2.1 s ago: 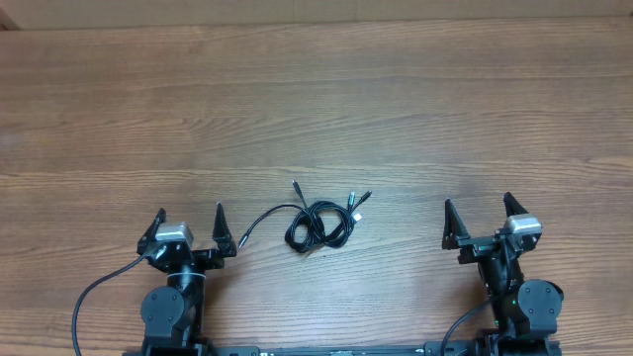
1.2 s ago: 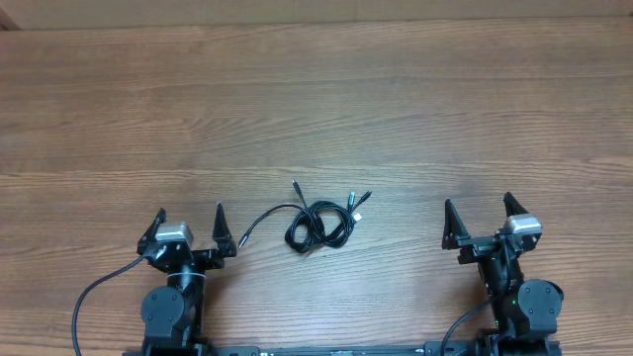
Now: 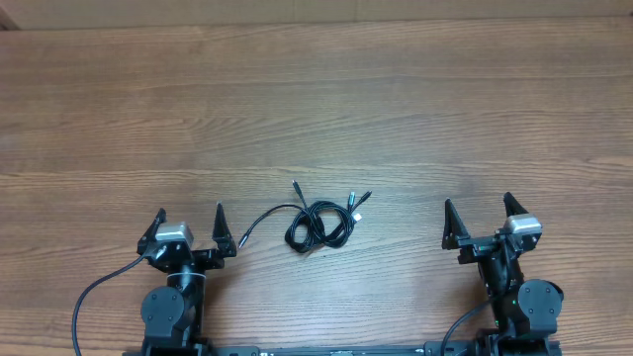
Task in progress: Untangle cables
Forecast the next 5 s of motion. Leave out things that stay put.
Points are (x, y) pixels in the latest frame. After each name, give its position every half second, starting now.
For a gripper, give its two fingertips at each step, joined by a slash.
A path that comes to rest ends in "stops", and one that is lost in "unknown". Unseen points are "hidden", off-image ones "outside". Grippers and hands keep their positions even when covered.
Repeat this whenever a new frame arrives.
robot's left gripper: (168, 210)/(220, 206) (168, 210)/(220, 206) (168, 210)/(220, 206) (168, 210)/(220, 206) (168, 210)/(220, 206) (168, 221)/(220, 217) (161, 228)/(215, 222) (160, 215)/(217, 208) (166, 209)/(221, 205) stops

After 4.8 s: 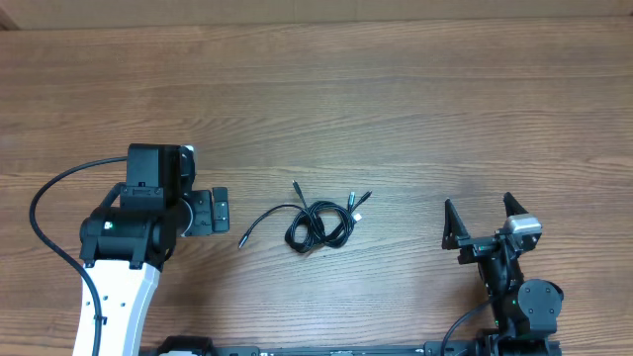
robot's left gripper: (167, 209)/(222, 205) (167, 208)/(222, 204) (176, 200)/(230, 196) (221, 185)/(270, 191) (244, 179)/(293, 194) (242, 178)/(291, 193) (243, 178)/(291, 194) (252, 181)/(299, 198) (254, 181)/(301, 199) stops

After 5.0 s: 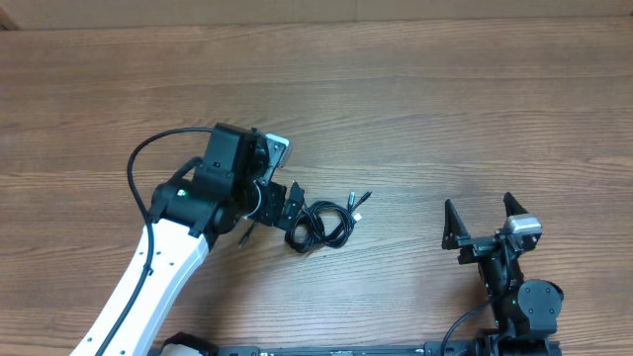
tangled black cable bundle: (316, 223) (316, 223) (316, 223) (316, 223) (318, 222) (322, 219) (324, 215) (322, 211) (322, 204) (321, 201) (320, 188)
robot's left gripper: (257, 184)/(303, 202) (265, 187)/(309, 203) (262, 207)/(305, 223) (257, 225)/(301, 231) (256, 226)/(300, 232) (272, 226)/(315, 234) (296, 223)/(297, 223) (293, 225)/(293, 225) (291, 196)/(291, 196) (287, 203)/(287, 203) (283, 192)/(284, 192)
robot's right gripper: (451, 202)/(503, 195) (451, 202)/(503, 195) (451, 202)/(503, 195) (451, 202)/(503, 195) (451, 202)/(503, 195) (451, 202)/(503, 195) (451, 202)/(503, 195) (451, 202)/(503, 195) (451, 202)/(503, 195) (449, 201)/(501, 191) (421, 226)/(446, 206)

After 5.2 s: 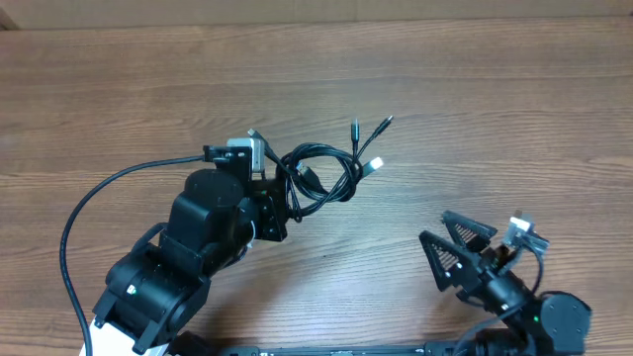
tangled black cable bundle: (320, 176) (324, 171) (327, 161) (338, 139) (347, 125) (352, 133) (355, 132) (359, 148) (363, 167) (342, 163) (318, 151)
robot's left gripper: (287, 183)/(287, 183) (293, 177)/(293, 177) (297, 167)/(297, 167) (317, 142)/(317, 142) (326, 138)/(326, 138) (328, 151)/(329, 150) (336, 165)/(337, 165) (347, 181)/(347, 181) (348, 206)/(348, 206) (322, 169)/(322, 169) (291, 146)/(291, 146)
robot's right gripper: (425, 234)/(444, 215) (416, 234)/(428, 219) (419, 202)/(428, 189) (425, 167)/(428, 157) (369, 200)/(369, 189) (345, 177)/(352, 170) (347, 170)/(354, 161) (347, 170)/(355, 155) (347, 170)/(355, 154) (345, 205)/(347, 175) (349, 247)/(343, 213)

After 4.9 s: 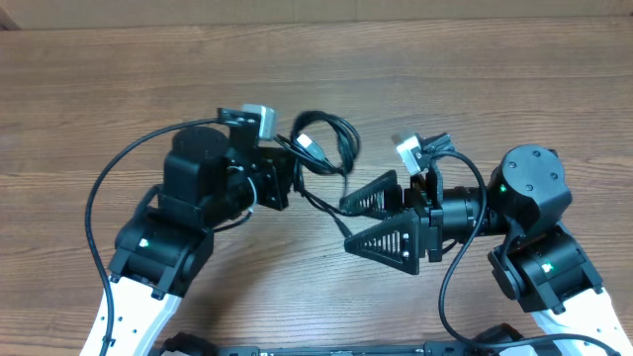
tangled black cable bundle: (322, 156) (302, 133) (312, 137) (332, 154) (351, 170) (357, 183) (353, 206) (362, 213) (371, 208) (376, 199) (377, 188)
robot's left gripper: (302, 154)/(302, 154) (282, 140)/(282, 140) (288, 152)/(288, 152) (306, 164)/(306, 164) (320, 167)/(320, 167) (327, 185)/(327, 185) (315, 199)/(316, 199) (330, 201)/(330, 201) (341, 207)/(341, 208) (281, 183)/(322, 201) (301, 181)/(343, 203)
robot's right gripper: (349, 243)/(343, 206) (340, 227)/(350, 217) (339, 199)/(358, 189) (342, 179)/(366, 171) (376, 195)/(413, 202) (417, 209)/(462, 225) (429, 195)/(474, 214) (390, 200)/(434, 182) (400, 198)/(403, 196) (407, 197)/(407, 197) (415, 182)/(415, 182)

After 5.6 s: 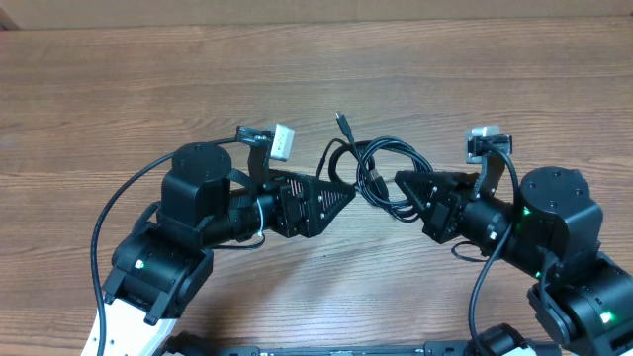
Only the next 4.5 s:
tangled black cable bundle: (379, 175) (375, 176) (373, 173) (371, 172) (369, 171) (372, 171) (373, 172) (371, 174) (369, 176) (337, 153)
robot's left gripper: (321, 183)/(352, 190) (326, 184)/(348, 186) (326, 184)/(349, 187) (331, 186)/(357, 194) (321, 179)/(348, 183) (325, 175)/(350, 175) (340, 174)/(365, 178) (356, 179)/(358, 179) (357, 179)/(357, 179) (321, 157)/(321, 157)
robot's right gripper: (402, 177)/(402, 177) (395, 176)/(395, 176) (392, 174)/(392, 174) (393, 171)/(394, 171) (389, 172)/(389, 172) (388, 173)/(389, 173) (387, 174)/(387, 174) (385, 174)/(385, 174) (373, 180)/(397, 169) (373, 184)/(413, 176)

